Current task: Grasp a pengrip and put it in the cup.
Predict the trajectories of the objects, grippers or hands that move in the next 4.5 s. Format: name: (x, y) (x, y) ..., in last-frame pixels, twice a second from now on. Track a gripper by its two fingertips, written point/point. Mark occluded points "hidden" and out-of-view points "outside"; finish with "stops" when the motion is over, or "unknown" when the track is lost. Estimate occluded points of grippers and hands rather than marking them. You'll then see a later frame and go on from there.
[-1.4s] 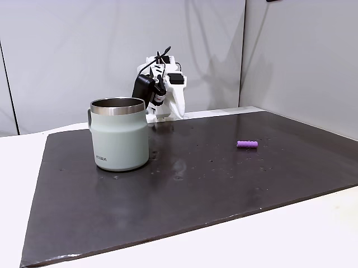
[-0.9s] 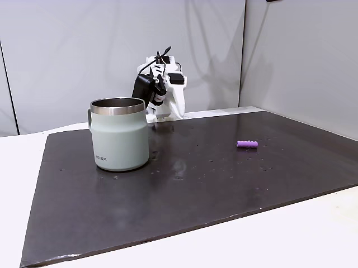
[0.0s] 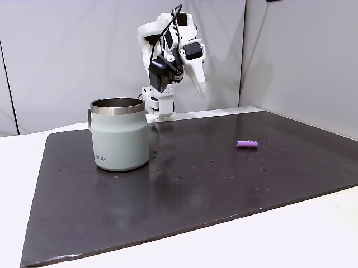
purple pen grip: (247, 145) (247, 145) (247, 145) (247, 145) (247, 145) (245, 142) (224, 111) (158, 79) (128, 70) (114, 79)
white robot gripper: (204, 96)/(201, 94) (213, 114)/(211, 112) (225, 128)/(222, 125) (239, 137)/(236, 133) (248, 149)/(242, 140) (247, 145)/(244, 140) (225, 114)/(223, 110) (158, 81)/(159, 78) (128, 71)/(130, 68) (113, 80)/(116, 77)

